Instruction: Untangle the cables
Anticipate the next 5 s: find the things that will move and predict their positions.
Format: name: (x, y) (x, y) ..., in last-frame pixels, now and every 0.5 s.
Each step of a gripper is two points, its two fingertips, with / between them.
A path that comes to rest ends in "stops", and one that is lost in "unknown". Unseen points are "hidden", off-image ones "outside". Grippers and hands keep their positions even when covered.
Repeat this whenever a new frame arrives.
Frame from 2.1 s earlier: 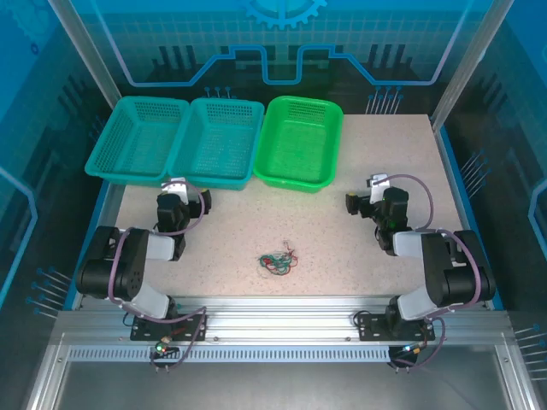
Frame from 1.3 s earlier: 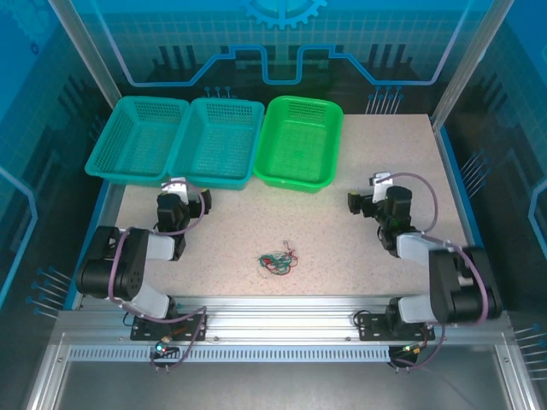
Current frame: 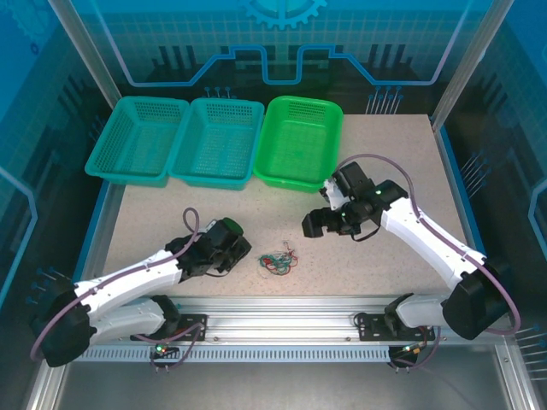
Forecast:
white cable: (274, 264) (274, 264) (275, 263) (279, 262) (283, 262) (283, 259) (279, 240) (281, 225) (285, 214) (289, 205) (291, 202)
white cable: (278, 261) (278, 261) (279, 261) (283, 262) (287, 263) (287, 260) (286, 242) (287, 227) (290, 216) (295, 208) (306, 208)
white cable: (279, 262) (279, 262) (280, 262) (284, 263) (288, 264) (288, 260) (287, 243) (288, 228) (291, 217) (296, 209) (308, 209)
green cable: (275, 264) (275, 264) (277, 264) (282, 265) (287, 265) (287, 262) (286, 245) (288, 231) (291, 220) (296, 211) (310, 213)
green cable: (274, 261) (274, 261) (276, 261) (281, 262) (285, 263) (285, 259) (285, 242) (287, 227) (290, 216) (295, 208) (309, 209)
red cable: (285, 257) (285, 257) (285, 257) (288, 261) (291, 264) (290, 263) (288, 247) (289, 234) (291, 223) (296, 214) (307, 214)
red cable: (281, 264) (281, 264) (282, 264) (287, 266) (292, 268) (292, 265) (292, 250) (294, 237) (297, 225) (301, 217) (313, 217)
robot's left gripper: (238, 255)/(246, 247) (256, 257)/(263, 246) (259, 256)/(261, 251) (265, 256)/(267, 253) (273, 252)/(273, 252) (250, 242)/(256, 233) (254, 248)/(263, 227) (267, 219)/(267, 218) (258, 217)/(262, 204) (279, 200)/(280, 190) (269, 190)/(269, 189)
robot's right gripper: (307, 232)/(332, 231) (306, 234)/(331, 232) (306, 234)/(332, 233) (302, 240)/(328, 237) (287, 263)/(303, 253) (292, 261)/(292, 261) (292, 244)/(292, 244) (289, 230)/(289, 230) (296, 224)/(296, 224) (296, 208)/(296, 208) (316, 214)/(317, 214)

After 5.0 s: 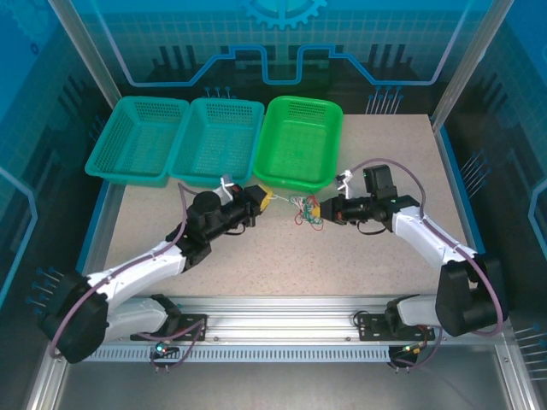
white cable: (291, 202) (271, 211) (275, 231) (274, 244) (272, 243) (263, 235) (249, 210) (192, 138) (153, 118) (115, 98) (158, 115)
white cable: (306, 208) (271, 216) (281, 236) (289, 249) (302, 244) (321, 232) (336, 231) (339, 234) (343, 234) stops
white cable: (308, 209) (271, 218) (282, 237) (289, 250) (303, 246) (325, 236) (340, 235) (344, 237) (347, 237) stops
green cable: (310, 213) (275, 224) (291, 244) (308, 259) (310, 260) (313, 262) stops
green cable: (309, 209) (274, 219) (283, 239) (282, 249) (297, 245) (322, 235) (335, 233) (339, 236) (342, 237) stops
red cable: (307, 214) (263, 220) (276, 239) (286, 251) (300, 243) (316, 225) (325, 217) (315, 232) (318, 230) stops
red cable: (313, 217) (266, 222) (280, 240) (291, 252) (309, 247) (334, 235) (351, 236) stops
robot's left gripper: (269, 189)/(269, 189) (274, 193)/(274, 193) (265, 223)/(266, 222) (257, 247)/(258, 247) (243, 245)/(243, 245) (215, 241)/(215, 241) (195, 203)/(195, 203) (160, 106)/(160, 106) (122, 57)/(122, 57) (111, 39)/(111, 39) (127, 106)/(131, 101)
robot's right gripper: (315, 214)/(316, 214) (321, 230)/(330, 232) (297, 226)/(310, 225) (276, 247)/(290, 241) (286, 240)/(287, 240) (344, 231)/(344, 231) (365, 230)/(365, 230) (360, 235)/(361, 236) (366, 240)/(366, 240) (365, 237)/(365, 237) (363, 234)/(363, 234)

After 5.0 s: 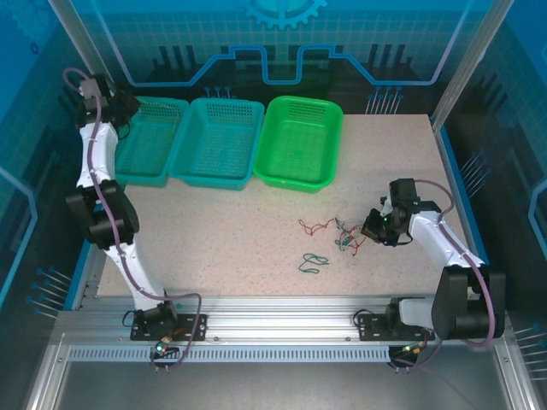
white cable: (158, 115) (162, 143) stops
white cable: (346, 232) (342, 231) (335, 232) (325, 236) (320, 235) (314, 235) (272, 209) (230, 183) (193, 158) (173, 137) (132, 103)
white cable: (349, 236) (345, 235) (337, 236) (328, 240) (326, 241) (324, 241) (336, 240) (349, 240) (358, 239) (356, 239) (353, 238)
green cable: (345, 235) (341, 233) (332, 235) (324, 240) (321, 241) (319, 242) (334, 239) (349, 236) (361, 234) (359, 231) (354, 230)
red cable: (320, 227) (316, 226) (309, 226) (301, 229) (298, 231) (296, 232) (304, 232) (312, 232) (318, 232) stops
red cable: (354, 239) (350, 237) (342, 239) (334, 242) (331, 242) (328, 243) (343, 243) (359, 244) (370, 244) (364, 242) (361, 241)
robot's left gripper: (127, 108)/(132, 102) (134, 107)/(145, 89) (279, 210)/(296, 204) (293, 217)/(313, 206) (296, 218)/(305, 213) (296, 219)/(296, 219) (251, 192)/(251, 192) (202, 172)/(202, 172) (148, 131)/(148, 130) (121, 96)/(121, 95) (105, 52)/(105, 52)
robot's right gripper: (363, 234)/(363, 234) (357, 231)/(357, 232) (349, 230)/(349, 230) (335, 237)/(335, 238) (333, 238)/(333, 238) (334, 233)/(334, 233) (370, 234)/(370, 234) (383, 238)/(383, 238) (384, 242)/(385, 242) (373, 238)/(373, 239) (368, 238)/(368, 238)

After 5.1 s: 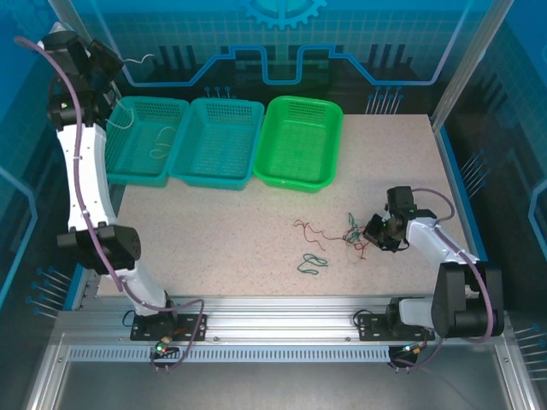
white cable: (123, 96) (139, 132) (148, 154) stops
white cable: (352, 237) (351, 238) (345, 238) (330, 238) (320, 238) (320, 238) (320, 237) (320, 237) (320, 237) (330, 224) (339, 224)
green cable: (353, 230) (352, 232) (345, 233) (328, 232) (316, 235) (317, 236) (317, 237) (317, 237) (318, 238) (339, 233) (350, 231)
red cable: (317, 233) (317, 234) (312, 234) (303, 235) (293, 238) (294, 240) (294, 242) (294, 242) (294, 242) (310, 238) (321, 227)
red cable: (360, 241) (359, 241) (353, 240) (340, 236) (328, 235) (327, 236) (327, 237) (327, 237) (327, 237) (349, 238) (359, 238)
robot's left gripper: (105, 53)/(105, 53) (106, 83)/(111, 78) (136, 98)/(143, 84) (266, 180)/(277, 176) (303, 213)/(316, 209) (308, 224)/(318, 219) (312, 229)/(319, 225) (314, 229)/(318, 227) (318, 226)/(318, 225) (297, 174)/(297, 173) (225, 105)/(225, 105)
robot's right gripper: (368, 238)/(368, 238) (368, 238)/(368, 238) (367, 235)/(367, 235) (350, 230)/(350, 230) (333, 228)/(333, 228) (332, 229)/(333, 229) (332, 229)/(332, 229) (332, 229)/(332, 229) (335, 231)/(335, 231) (360, 232)/(361, 233) (369, 237)/(369, 237)

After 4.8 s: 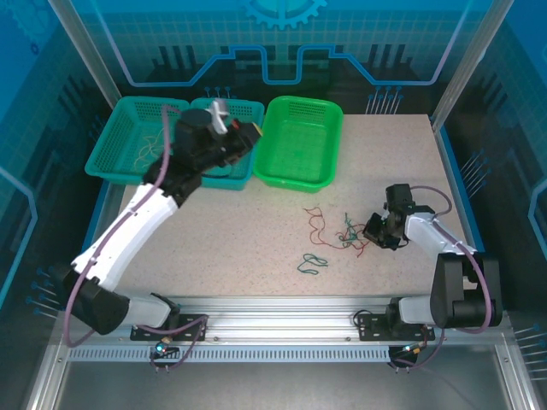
white cable: (338, 225) (339, 224) (338, 224) (338, 225) (338, 225) (337, 225) (335, 209) (317, 182) (296, 166) (290, 164) (265, 164)
green cable: (350, 231) (350, 230) (349, 230) (347, 232) (345, 233) (344, 233) (346, 227) (341, 214) (333, 205) (324, 203) (309, 206)
red cable: (321, 228) (320, 226) (320, 227) (320, 229) (320, 230) (320, 231) (324, 222) (318, 216) (302, 207) (288, 207) (278, 209)
red cable: (358, 238) (360, 237) (357, 237) (355, 239) (353, 240) (352, 239) (354, 231) (344, 217) (330, 210) (320, 209) (309, 213)
robot's left gripper: (260, 132)/(261, 132) (157, 64)/(157, 64) (234, 128)/(237, 127) (314, 225)/(321, 226) (319, 219)/(330, 221) (323, 221)/(324, 221) (325, 178)/(325, 178) (281, 136)/(281, 135) (272, 121)/(272, 121) (269, 131)/(269, 131) (263, 136)/(264, 136)
robot's right gripper: (368, 237)/(368, 238) (370, 236)/(370, 236) (366, 234)/(366, 234) (364, 237)/(365, 237) (363, 237)/(363, 237) (362, 235)/(362, 235) (364, 225)/(365, 226) (365, 231)/(369, 235) (358, 220)/(370, 228) (315, 207)/(328, 216) (309, 198)/(324, 198)

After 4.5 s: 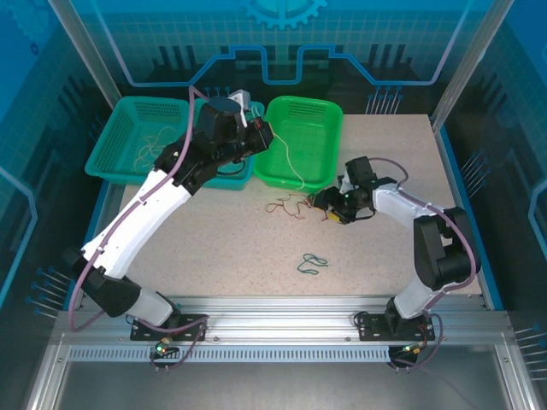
white cable: (290, 164) (265, 164) (241, 165) (222, 169) (210, 178) (201, 185) (206, 183) (212, 182) (197, 158) (165, 122) (118, 100)
green cable: (324, 203) (309, 206) (295, 209) (280, 212) (265, 218) (259, 223) (291, 223) (324, 223) (337, 223) stops
red cable: (288, 207) (278, 209) (268, 211) (253, 214) (229, 218) (217, 221) (251, 221) (285, 222) (294, 214) (276, 198) (220, 181)
red cable: (320, 209) (309, 213) (297, 217) (282, 221) (263, 224) (254, 227) (286, 228) (319, 229) (331, 229) stops
robot's left gripper: (269, 131)/(269, 131) (263, 136)/(264, 136) (238, 141)/(239, 140) (187, 139)/(187, 139) (188, 167)/(188, 167) (186, 175)/(187, 175) (180, 178)/(180, 177) (143, 167)/(143, 167) (117, 129)/(117, 129) (52, 58)/(52, 57) outside
robot's right gripper: (315, 207)/(328, 216) (309, 198)/(324, 198) (320, 208)/(321, 208) (351, 222)/(352, 222) (272, 214)/(285, 213) (232, 225)/(245, 219) (249, 228)/(253, 225) (316, 226)/(318, 226) (329, 225)/(330, 225) stops

